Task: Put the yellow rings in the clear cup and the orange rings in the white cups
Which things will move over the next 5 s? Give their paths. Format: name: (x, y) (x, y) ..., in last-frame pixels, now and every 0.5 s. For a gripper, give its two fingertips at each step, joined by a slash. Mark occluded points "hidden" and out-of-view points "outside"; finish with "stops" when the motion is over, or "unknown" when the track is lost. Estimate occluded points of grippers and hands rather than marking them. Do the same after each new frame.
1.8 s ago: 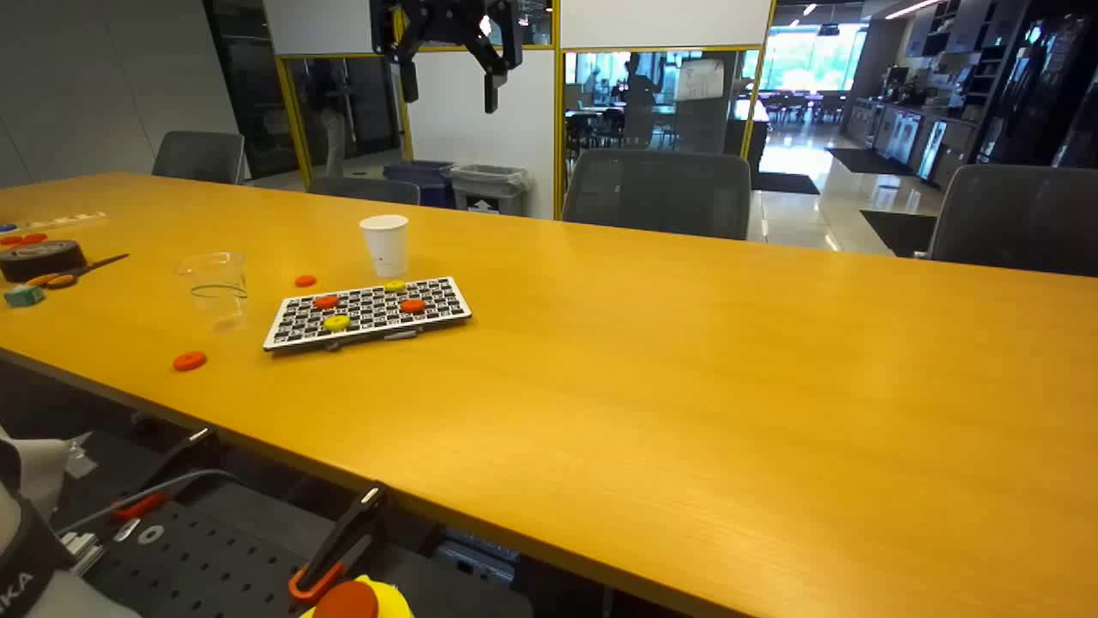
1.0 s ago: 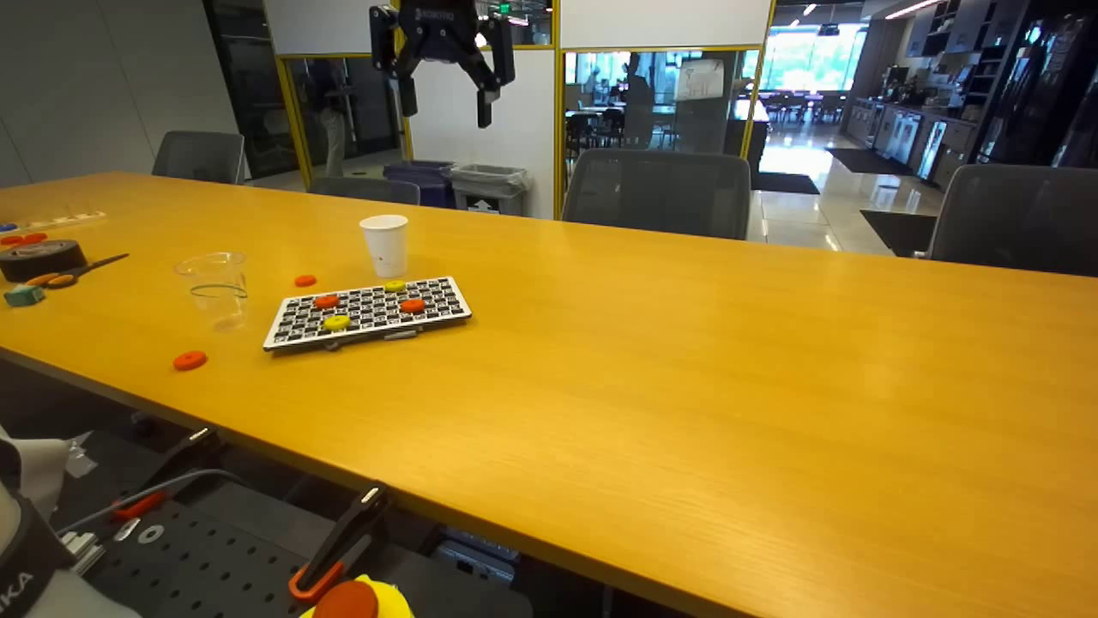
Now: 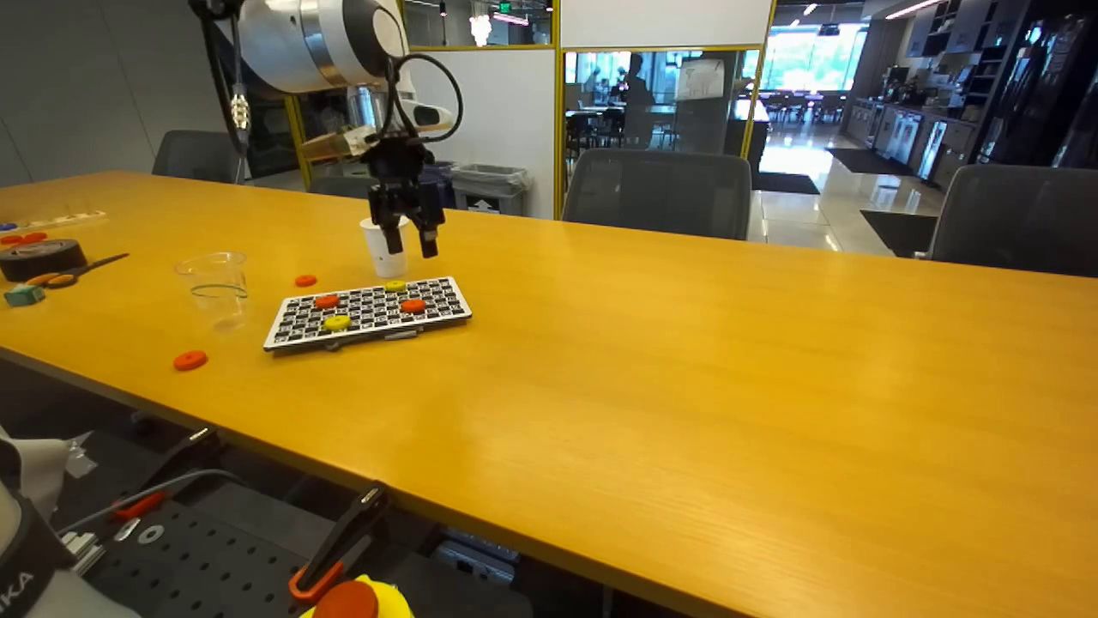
orange ring: (412, 306) (412, 306) (412, 306) (412, 306) (412, 306) (412, 306) (416, 306) (420, 295) (415, 239) (389, 205) (386, 208)
gripper: (431, 256)/(399, 253) (417, 273)/(388, 265) (421, 291)/(394, 279) (426, 305)/(399, 291) (427, 311)/(400, 297) (430, 313)/(404, 299) (426, 312)/(413, 305) (429, 301)/(417, 295) (423, 243)/(411, 238) (400, 206)/(386, 203) (399, 211)/(383, 208)

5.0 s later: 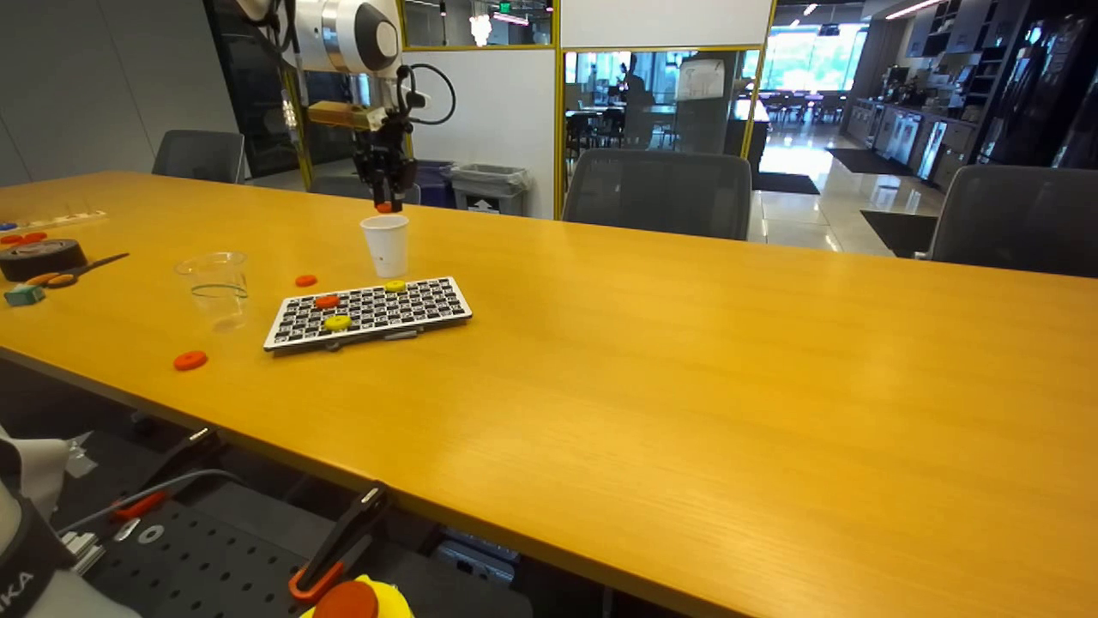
gripper: (399, 211)/(383, 208) (398, 218)/(383, 215) (401, 216)/(373, 212) (409, 201)/(373, 197) (426, 199)/(388, 198) (418, 229)/(377, 227) (401, 254)/(357, 252) (404, 272)/(359, 270) (420, 277)/(376, 275) (421, 284)/(377, 280) (421, 287)/(378, 282)

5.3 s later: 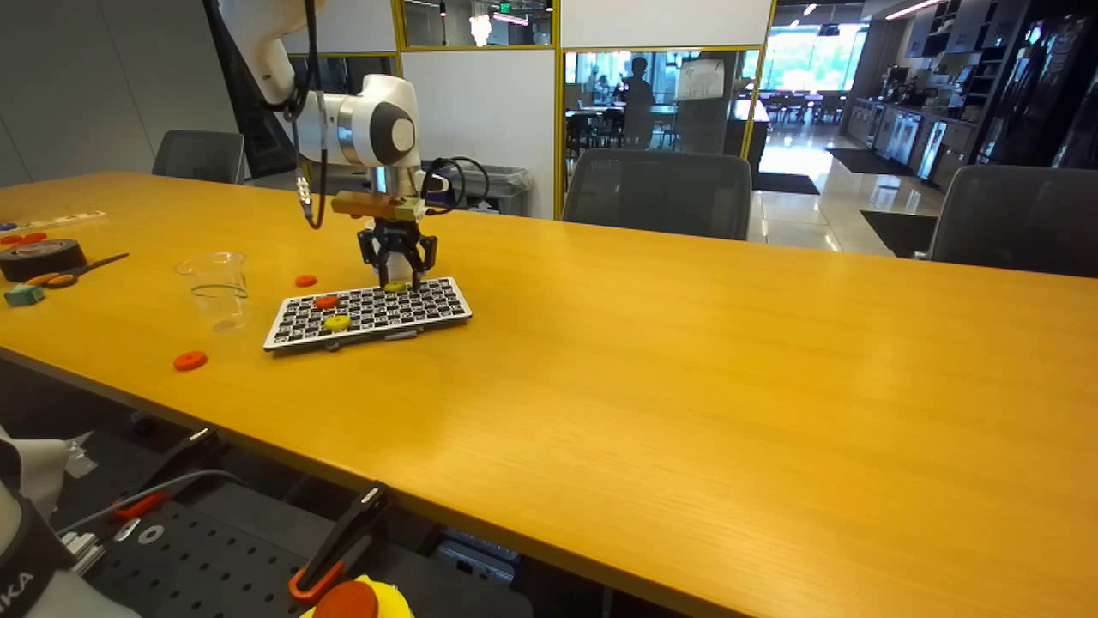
yellow ring: (395, 285) (401, 283) (389, 266) (345, 240) (288, 237) (230, 234) (194, 232) (192, 234) (199, 247) (231, 318) (230, 319)
gripper: (416, 289)/(386, 286) (413, 288)/(393, 286) (409, 264)/(389, 262) (357, 239)/(335, 238) (287, 232)/(261, 231) (229, 235)/(200, 236) (215, 230)/(185, 232) (212, 234)/(182, 235) (214, 236)/(184, 237) (233, 232)/(173, 233) (290, 199)/(229, 201)

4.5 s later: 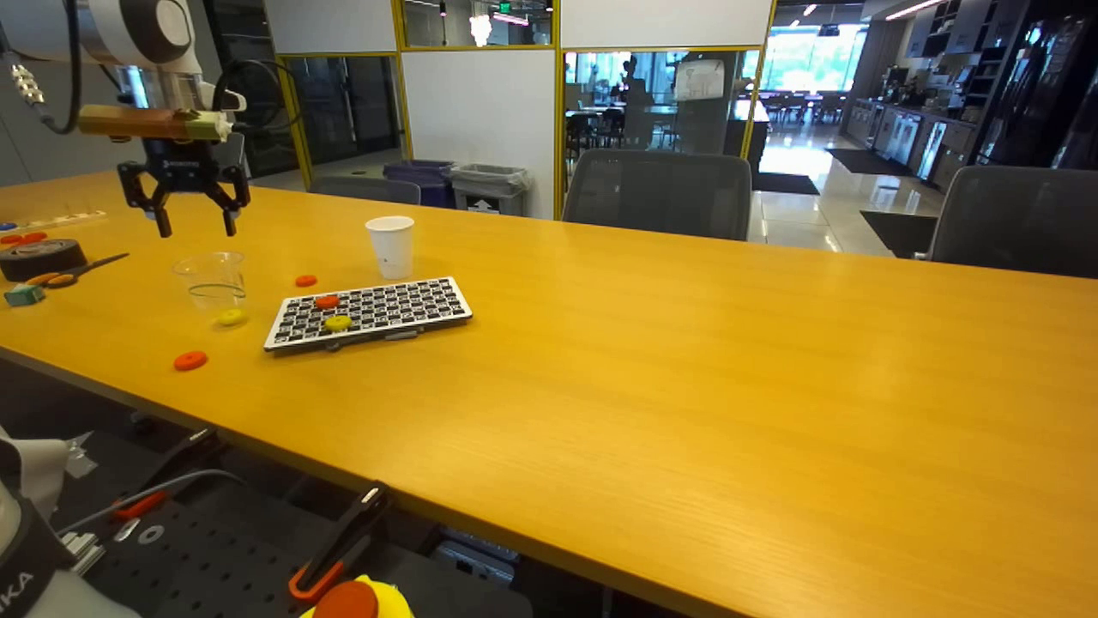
gripper: (231, 233)/(173, 234) (284, 201)/(223, 203) (363, 213)/(313, 214) (367, 272)/(323, 271) (361, 300)/(319, 295) (357, 316)/(314, 309) (355, 328)/(312, 321) (356, 326)/(314, 319) (360, 324)/(318, 317) (357, 326)/(332, 321) (353, 323)/(335, 319)

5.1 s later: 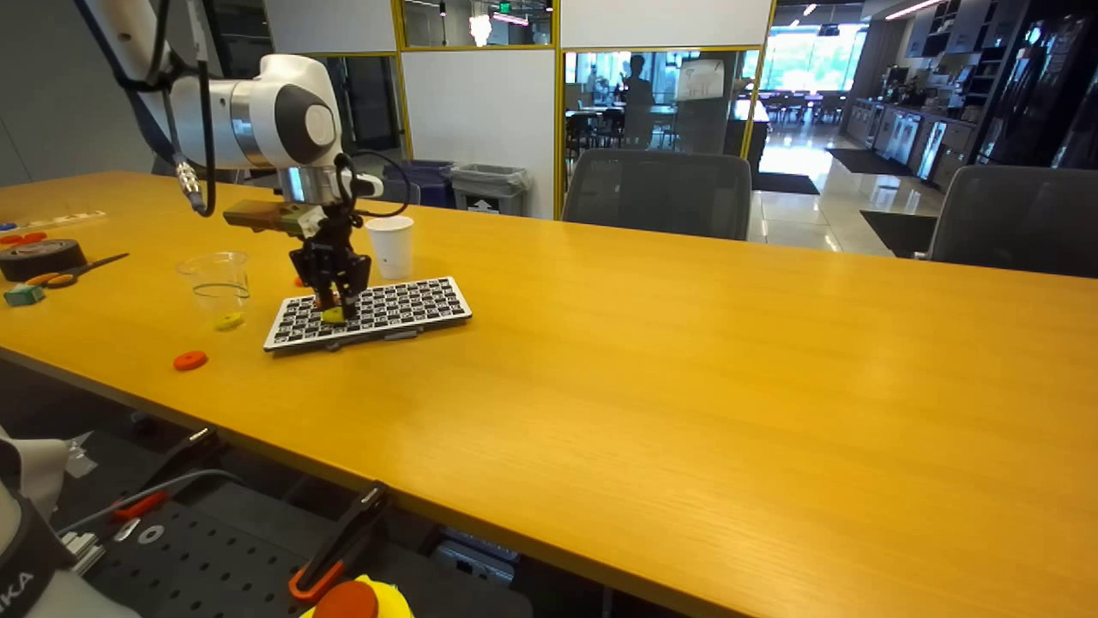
yellow ring: (335, 314) (288, 280) (242, 254) (207, 251) (200, 257) (212, 279) (224, 301) (230, 312) stops
gripper: (349, 315)/(330, 312) (308, 269)/(288, 267) (257, 252)/(234, 252) (222, 248)/(196, 250) (218, 247)/(192, 249) (226, 244)/(184, 247) (252, 226)/(194, 229) (328, 219)/(280, 218) (357, 262)/(314, 259) (341, 289)/(300, 286) (340, 299)/(300, 295)

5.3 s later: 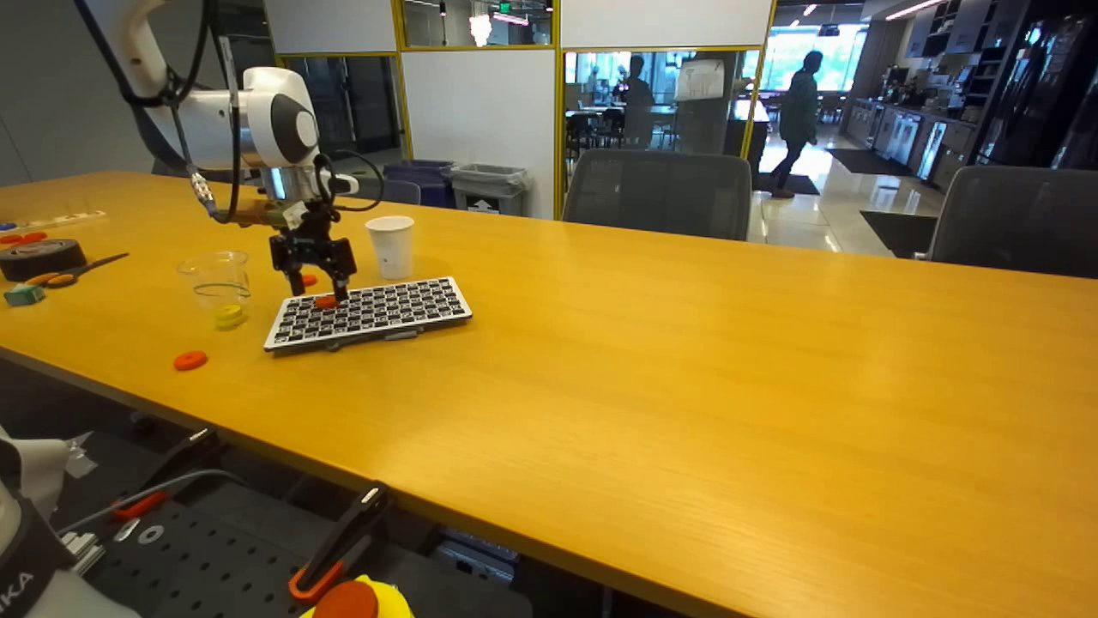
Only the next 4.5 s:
orange ring: (326, 302) (327, 301) (327, 300) (333, 291) (360, 232) (364, 203) (372, 204) (381, 211) hidden hidden
gripper: (341, 298)/(301, 294) (341, 302)/(301, 297) (336, 306)/(311, 302) (344, 296)/(327, 293) (372, 235)/(356, 233) (376, 205)/(359, 203) (385, 207)/(368, 205) (394, 217)/(377, 216) (402, 214)/(373, 211) (378, 208)/(339, 204)

